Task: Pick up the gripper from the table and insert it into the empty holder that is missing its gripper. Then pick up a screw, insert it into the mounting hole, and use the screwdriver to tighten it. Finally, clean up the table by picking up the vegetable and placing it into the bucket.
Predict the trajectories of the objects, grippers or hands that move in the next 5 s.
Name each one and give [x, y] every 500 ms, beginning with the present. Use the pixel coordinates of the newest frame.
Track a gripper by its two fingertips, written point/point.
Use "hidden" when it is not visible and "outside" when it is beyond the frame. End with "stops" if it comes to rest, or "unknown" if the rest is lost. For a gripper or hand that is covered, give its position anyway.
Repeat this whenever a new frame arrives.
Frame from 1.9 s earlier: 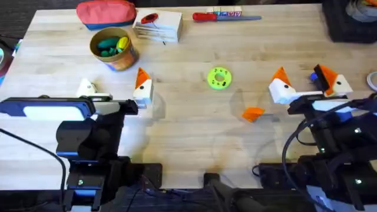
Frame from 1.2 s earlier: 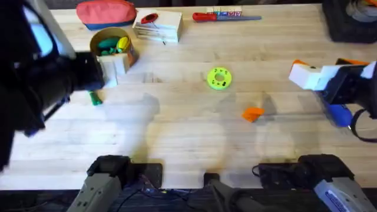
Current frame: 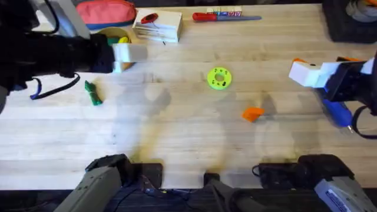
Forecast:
left gripper: [131, 38]/[147, 50] [172, 21]/[215, 53] [199, 16]/[249, 66] [193, 39]/[240, 89] [173, 75]/[219, 115] [171, 85]/[215, 123] [173, 86]/[215, 124] [171, 85]/[214, 122] [173, 88]/[215, 126] [178, 91]/[217, 132] [178, 92]/[217, 132]
right gripper: [295, 58]/[338, 57] [295, 58]/[338, 57] [295, 58]/[338, 57] [295, 58]/[338, 57] [295, 58]/[338, 57] [295, 58]/[338, 57] [295, 58]/[338, 57] [291, 63]/[330, 62] [268, 89]/[302, 80] [246, 114]/[274, 97] [244, 117]/[266, 102]

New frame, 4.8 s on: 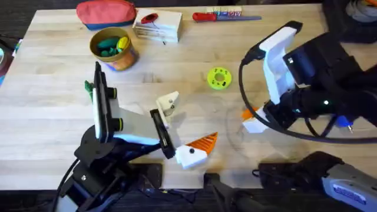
orange gripper finger: [253, 114] [252, 114] [249, 106] [233, 79] [199, 102] [192, 101] [191, 103] [188, 102] [184, 102] [182, 101] [179, 99]
left gripper: [178, 92]/[217, 132] [178, 92]/[217, 132] [178, 92]/[217, 132] [178, 92]/[217, 132] [177, 91]/[217, 130] [176, 91]/[217, 129] [177, 91]/[217, 130] [174, 90]/[216, 126] [176, 91]/[217, 128] [175, 91]/[216, 126] [173, 90]/[214, 123]
right gripper: [243, 117]/[268, 101] [246, 116]/[263, 105] [249, 107]/[255, 102] [235, 82]/[238, 78] [206, 100]/[208, 105] [199, 98]/[203, 107] [200, 98]/[204, 108] [196, 97]/[201, 107] [192, 96]/[197, 107] [186, 95]/[191, 105] [180, 93]/[186, 103]

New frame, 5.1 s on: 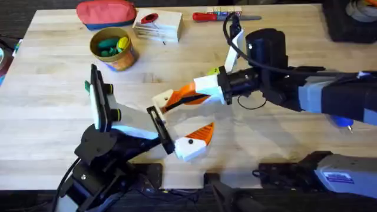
orange gripper finger: [178, 99] [180, 101] [185, 107] stops
small black screw: hidden hidden hidden [224, 84] [224, 84] hidden hidden hidden hidden [230, 61] [194, 82]
left gripper: [173, 90]/[214, 122] [175, 91]/[215, 125] [200, 105]/[218, 138] [204, 108]/[219, 141] stops
right gripper: [179, 93]/[184, 103] [178, 95]/[184, 105] [176, 98]/[190, 108] [195, 59]/[205, 73] [211, 73]/[222, 75] [217, 84]/[226, 80] [219, 87]/[227, 81] [221, 86]/[226, 82] [223, 84]/[226, 82] [228, 66]/[231, 64] [193, 83]/[196, 80]

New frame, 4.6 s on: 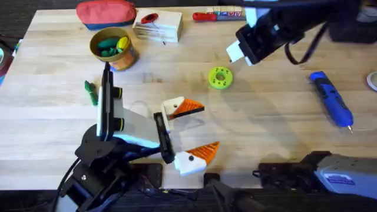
small black screw: [230, 61] [185, 88] hidden hidden hidden hidden hidden hidden hidden hidden hidden
right gripper: [230, 62]/[233, 59] [184, 88]/[187, 85] [177, 98]/[180, 95] [174, 102]/[177, 100] [174, 104]/[177, 101] [174, 105]/[177, 103] [174, 106]/[177, 103] [174, 106]/[177, 103] [174, 106]/[177, 104] [173, 108]/[178, 103] [165, 118]/[181, 98]

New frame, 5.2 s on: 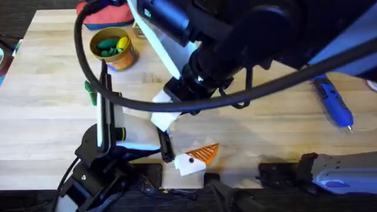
orange gripper finger: [186, 107] [186, 107] [187, 108] [190, 116] [191, 120] stops
small black screw: hidden [176, 104] [176, 106] [178, 116] [179, 120] stops
blue electric screwdriver: [332, 100] [332, 100] hidden [332, 100] [332, 100] [332, 100] [332, 100] [332, 100] [332, 100] [329, 100] [334, 87]
left gripper: [204, 107]/[220, 143] [206, 107]/[220, 144] [206, 108]/[218, 138] [209, 115]/[212, 125] [210, 118]/[210, 120] stops
right gripper: [161, 122]/[182, 96] [190, 95]/[205, 74] [244, 114]/[272, 87] [248, 123]/[274, 97] [259, 116]/[285, 95] [303, 78]/[326, 67] [320, 69]/[347, 65] [312, 87]/[342, 82] [306, 92]/[338, 86] [308, 89]/[332, 86] [322, 72]/[342, 72]

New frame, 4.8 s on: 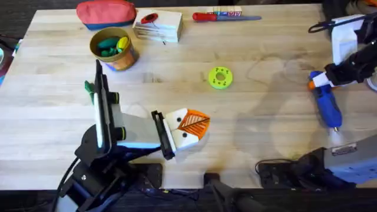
blue electric screwdriver: [326, 100] [346, 67] [348, 31] [328, 16] [276, 31] [225, 47] [192, 58] [189, 63] stops
right gripper: [310, 87]/[330, 85] [341, 49]/[360, 52] outside outside outside outside [177, 55]/[183, 40] [174, 60]/[180, 45] stops

